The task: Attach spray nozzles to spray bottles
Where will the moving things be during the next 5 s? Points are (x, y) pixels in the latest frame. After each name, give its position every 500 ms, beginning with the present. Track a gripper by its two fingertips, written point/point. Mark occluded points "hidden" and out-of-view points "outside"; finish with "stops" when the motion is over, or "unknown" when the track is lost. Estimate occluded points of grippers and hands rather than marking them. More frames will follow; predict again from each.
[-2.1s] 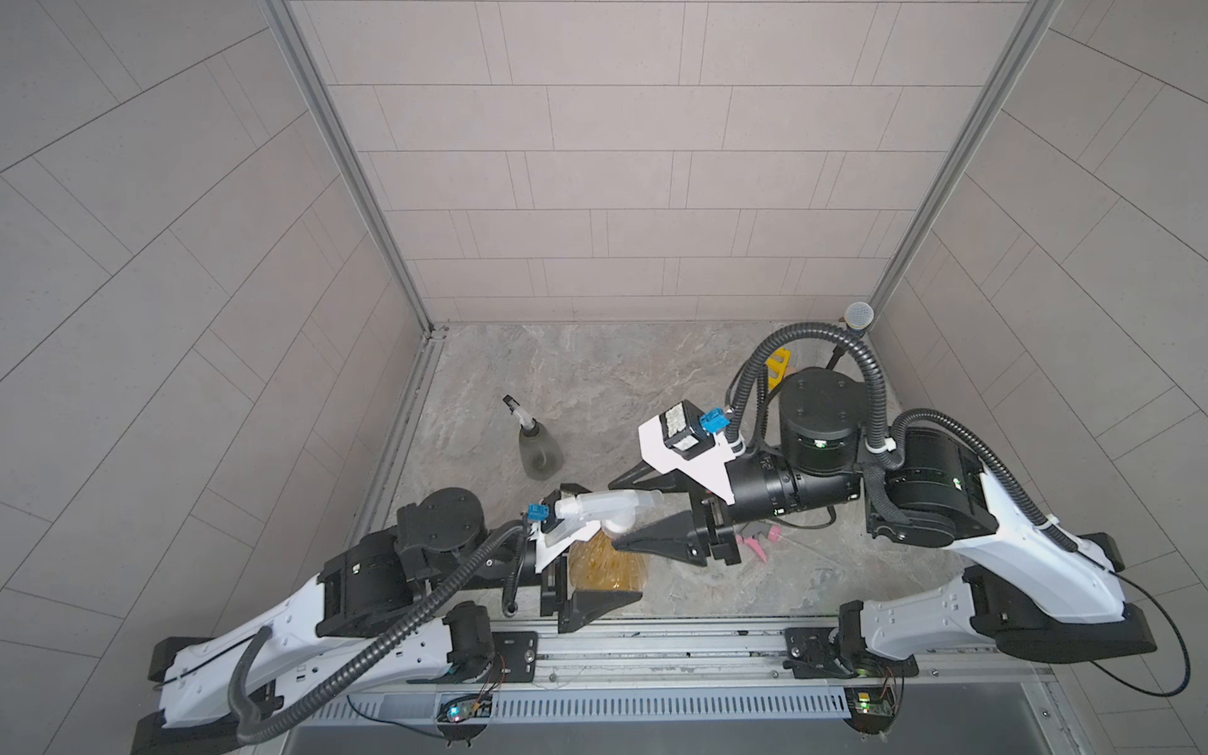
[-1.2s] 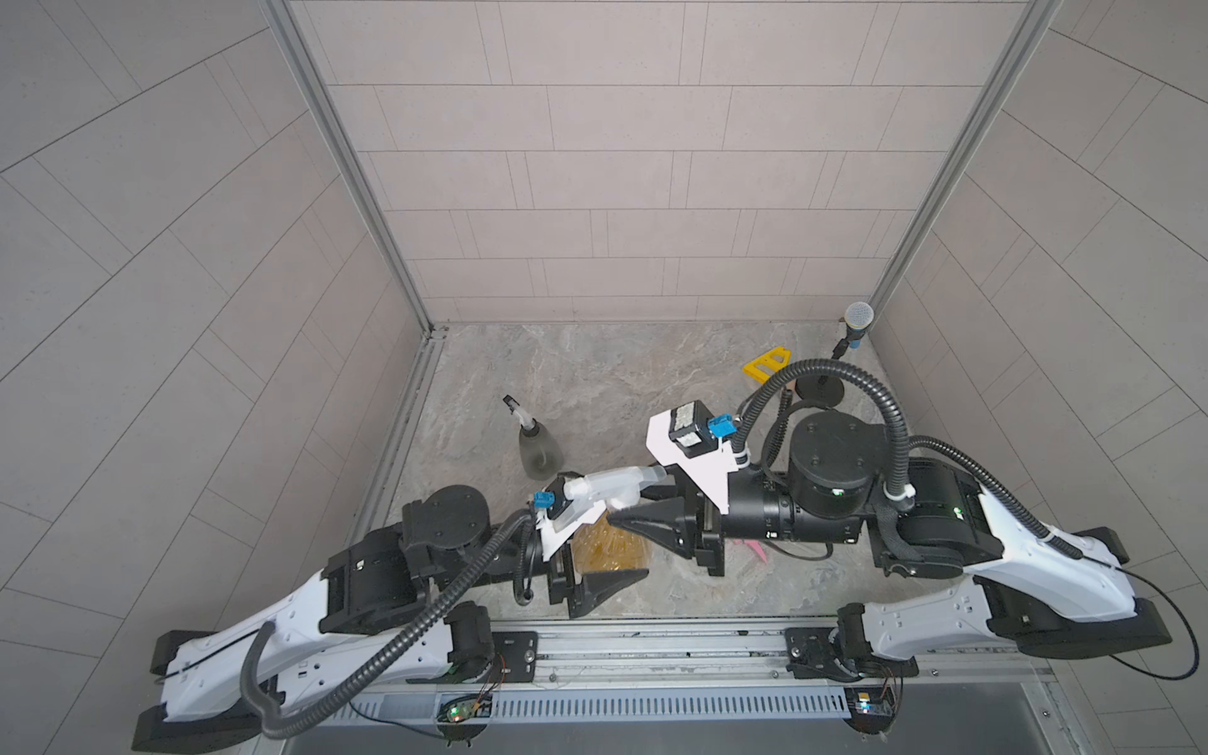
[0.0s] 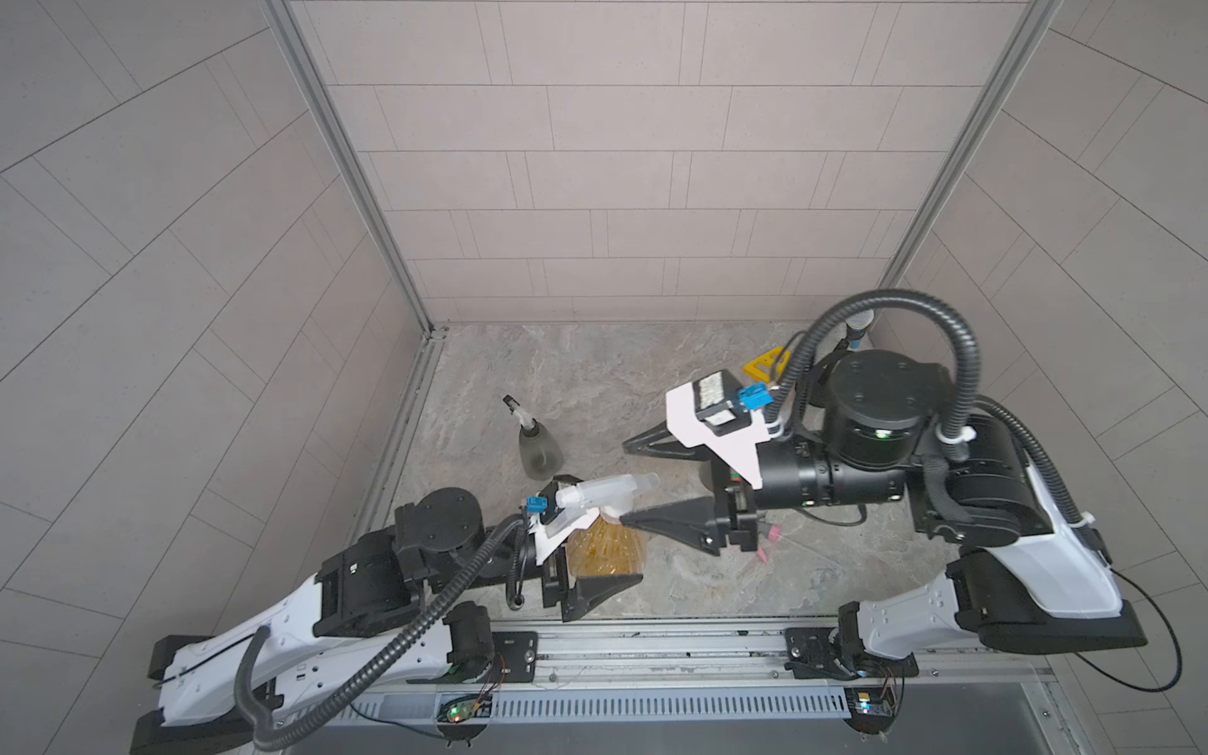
orange translucent bottle: (604, 545) (604, 551) (605, 542) (615, 501) (634, 431) (637, 418) stops
white spray nozzle: (604, 496) (605, 498) (613, 491) (628, 449) (636, 374) hidden hidden hidden (632, 374) stops
left gripper: (644, 576)/(606, 491) (644, 583)/(608, 495) (644, 572)/(605, 487) (634, 548)/(591, 473) (609, 532)/(569, 467) (593, 527)/(552, 466) (579, 526)/(537, 466) (571, 525)/(529, 467) (572, 527)/(530, 470) (576, 528)/(534, 470) (585, 527)/(545, 470)
right gripper: (617, 519)/(623, 444) (588, 523)/(588, 487) (598, 514)/(599, 478) (615, 469)/(621, 440) (625, 390)/(635, 378) (624, 378)/(636, 370) (621, 384)/(634, 375) (643, 396)/(651, 381) (702, 419)/(697, 391) (719, 455)/(723, 438) (725, 456)/(726, 439)

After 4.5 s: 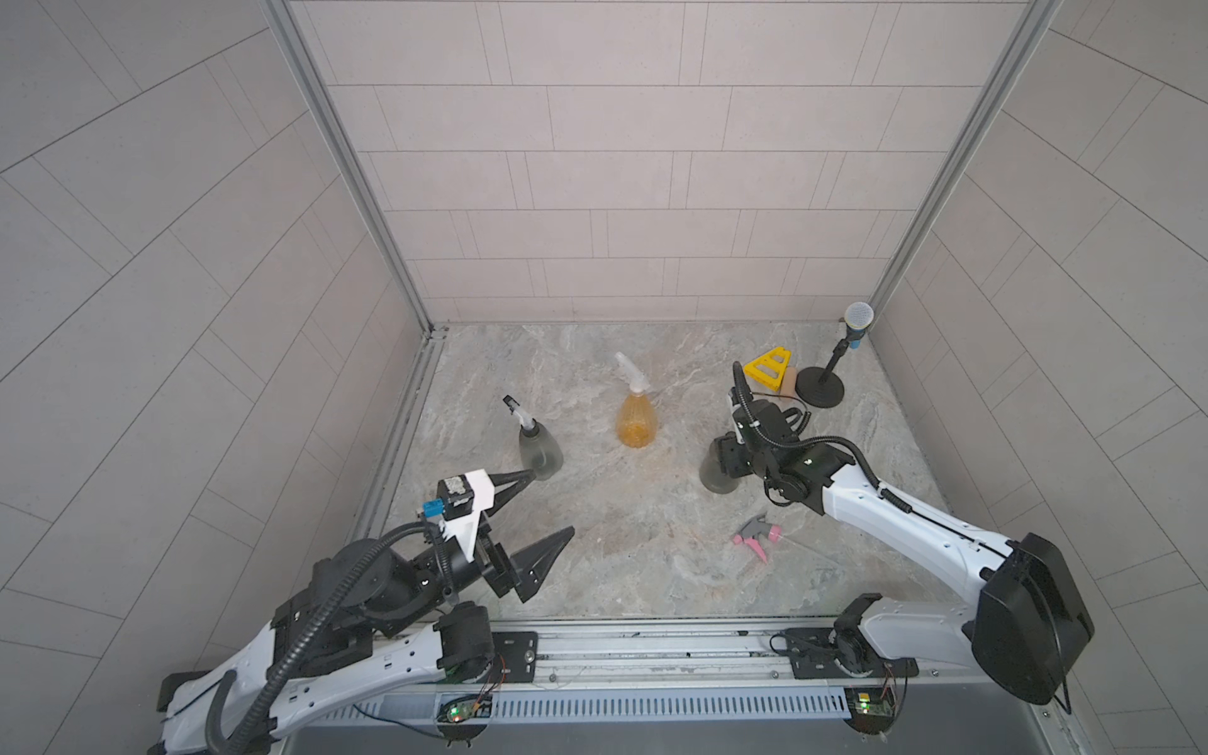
smoky grey translucent bottle: (723, 462) (728, 464) (697, 481) (655, 510) (613, 542) (604, 539) (602, 535) (602, 532) (593, 527) (578, 528) (574, 530)
left gripper: (576, 528)/(534, 470) (585, 527)/(545, 470) (622, 560)/(591, 496) (630, 579)/(600, 508) (629, 593)/(598, 515) (625, 588)/(592, 514) (625, 584)/(591, 513) (625, 581)/(591, 512) (615, 576)/(583, 508) (604, 574)/(570, 510) (601, 576)/(567, 511)
right gripper: (719, 455)/(723, 438) (725, 456)/(726, 439) (706, 458)/(713, 443) (666, 478)/(672, 458) (623, 502)/(625, 476) (609, 497)/(611, 469) (611, 497)/(614, 461) (617, 498)/(621, 453) (712, 432)/(742, 411) (744, 532)/(744, 510) (734, 540)/(729, 518)

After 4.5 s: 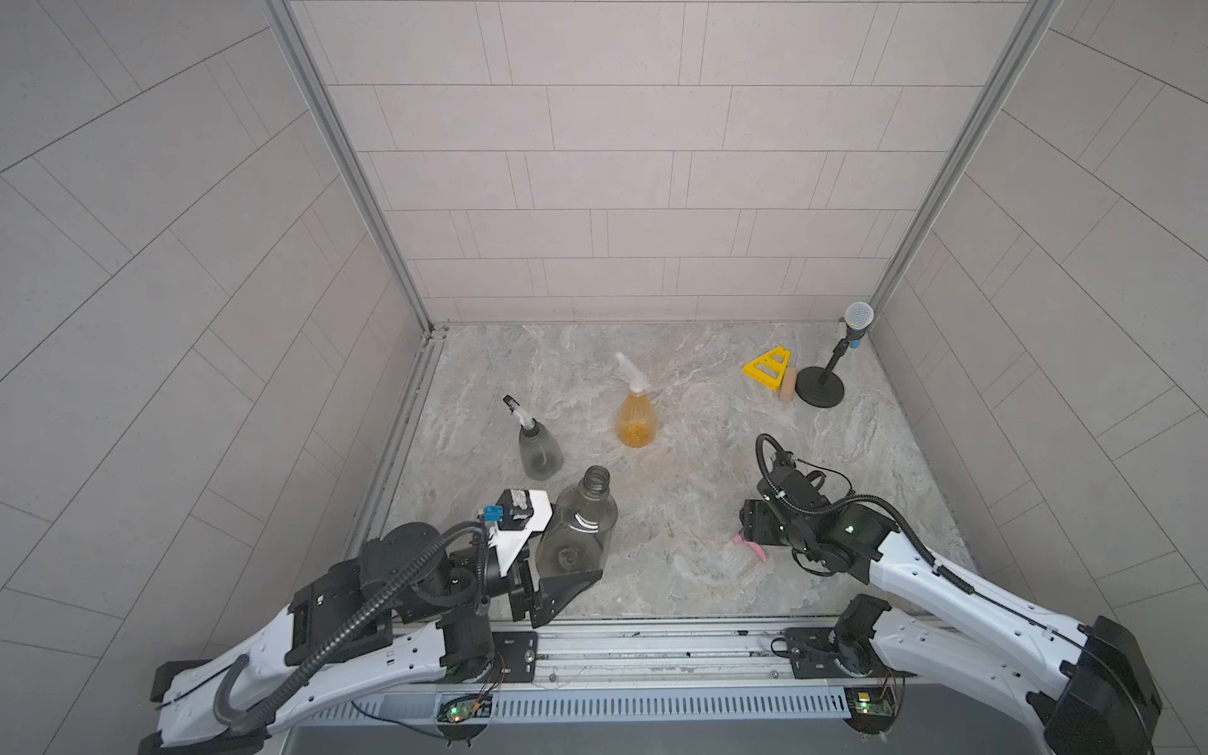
smoky grey translucent bottle: (578, 528) (574, 530) (571, 532) (568, 534) (574, 534) (583, 532) (589, 528) (596, 524) stops
pink and grey spray nozzle: (759, 536) (742, 539) (726, 542) (710, 545) (702, 547) (700, 547) (704, 525) (695, 457) (687, 389) (653, 389) (613, 406)
left gripper: (604, 574)/(570, 510) (601, 576)/(567, 511) (598, 578)/(564, 512) (595, 579)/(561, 513) (600, 578)/(566, 512) (610, 576)/(576, 510) (613, 572)/(581, 506) (622, 568)/(589, 502) stops
right gripper: (744, 532)/(744, 510) (734, 540)/(729, 518) (725, 547)/(715, 527) (715, 555)/(700, 536) (710, 553)/(695, 532) (706, 551)/(693, 534) (713, 532)/(706, 515) (689, 462)/(686, 439) (664, 392)/(666, 363) (628, 395)/(631, 362) (589, 417)/(591, 381)

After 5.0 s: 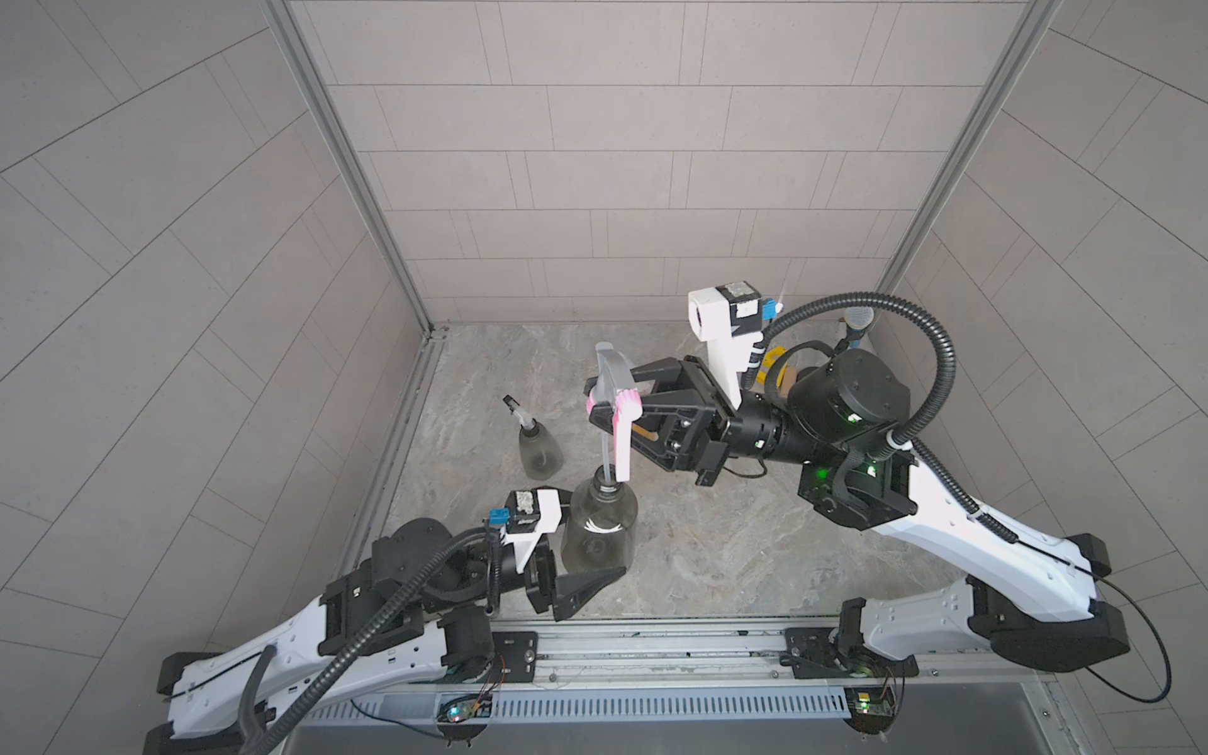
pink and grey spray nozzle: (613, 406) (610, 433) (606, 460) (606, 476) (611, 478) (616, 480) (617, 472) (612, 469) (602, 469) (597, 475) (596, 497)
left gripper: (629, 568)/(595, 500) (626, 571)/(592, 501) (624, 574)/(589, 502) (623, 575)/(587, 502) (622, 574)/(587, 500) (621, 573)/(587, 499) (621, 564)/(587, 493) (625, 560)/(590, 490) (627, 558)/(591, 488) (623, 567)/(588, 493) (621, 593)/(587, 509)
right gripper: (589, 417)/(591, 381) (591, 440)/(592, 406) (593, 464)/(592, 431) (596, 479)/(594, 445) (600, 482)/(598, 445) (604, 485)/(602, 445) (606, 482)/(605, 442) (605, 479)/(607, 442) (604, 488)/(609, 450) (624, 505)/(630, 447) (648, 517)/(647, 438)

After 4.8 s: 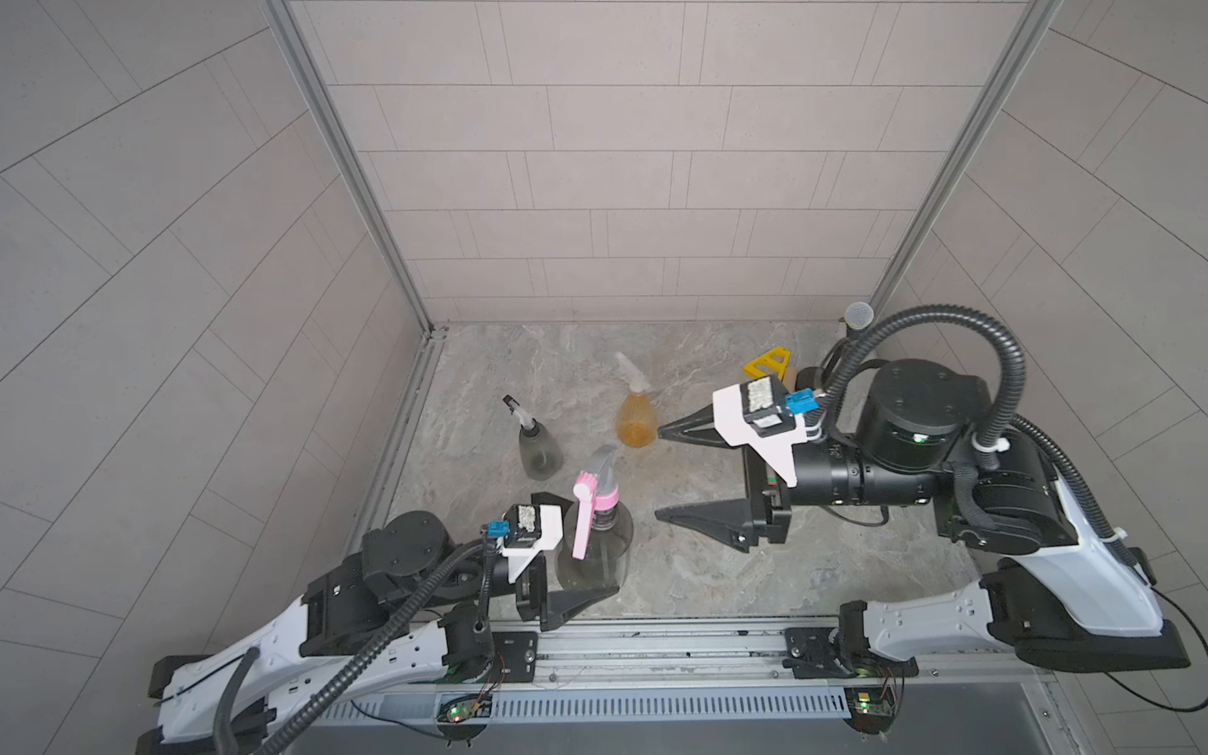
smoky grey translucent bottle: (595, 544) (596, 554) (597, 565) (597, 569) (592, 554) (587, 541) (585, 533) (586, 530) (587, 527) (586, 522) (583, 514)
pink and grey spray nozzle: (597, 493) (594, 504) (592, 516) (590, 519) (587, 503) (578, 486) (569, 474) (571, 470) (573, 467) (576, 460) (580, 449)
left gripper: (621, 589)/(587, 506) (621, 599)/(588, 514) (621, 609)/(588, 522) (620, 612)/(588, 525) (616, 595)/(584, 514) (614, 578)/(581, 502) (616, 565)/(580, 494) (617, 563)/(581, 491) (618, 560)/(582, 488) (618, 554)/(582, 485) (617, 543)/(577, 479)
right gripper: (655, 513)/(657, 430) (638, 524)/(633, 449) (622, 534)/(609, 468) (608, 535)/(592, 479) (597, 511)/(590, 476) (583, 492)/(583, 468) (572, 485)/(576, 458) (576, 484)/(580, 455) (581, 484)/(584, 453) (583, 479)/(589, 449) (581, 469)/(593, 444)

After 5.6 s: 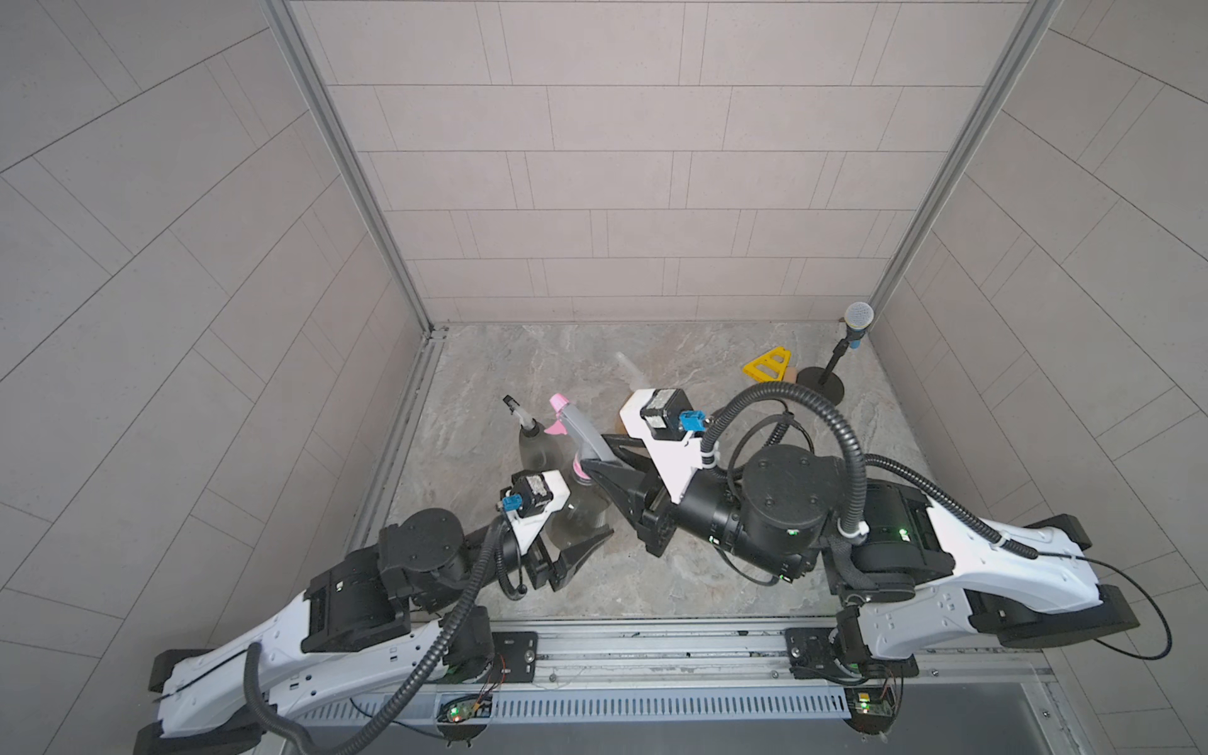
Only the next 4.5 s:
smoky grey translucent bottle: (578, 504) (574, 514) (577, 538) (583, 541) (584, 536) (580, 518) (574, 509) (576, 533) (588, 544) (593, 539)
pink and grey spray nozzle: (578, 434) (562, 444) (562, 468) (568, 468) (573, 462) (580, 445) (569, 435) (567, 466) (585, 485) (595, 506)
left gripper: (613, 528)/(570, 470) (610, 542)/(568, 478) (610, 576)/(573, 499) (614, 579)/(578, 500) (617, 568)/(579, 493) (614, 539)/(573, 477) (601, 536)/(562, 471) (611, 569)/(569, 495) (618, 587)/(581, 503) (624, 579)/(589, 501)
right gripper: (579, 462)/(595, 436) (600, 506)/(612, 457) (589, 528)/(584, 479) (578, 515)/(575, 477) (574, 503)/(575, 469) (575, 482)/(586, 451) (580, 489)/(605, 446) (641, 420)/(651, 382) (608, 471)/(600, 433) (611, 580)/(610, 525)

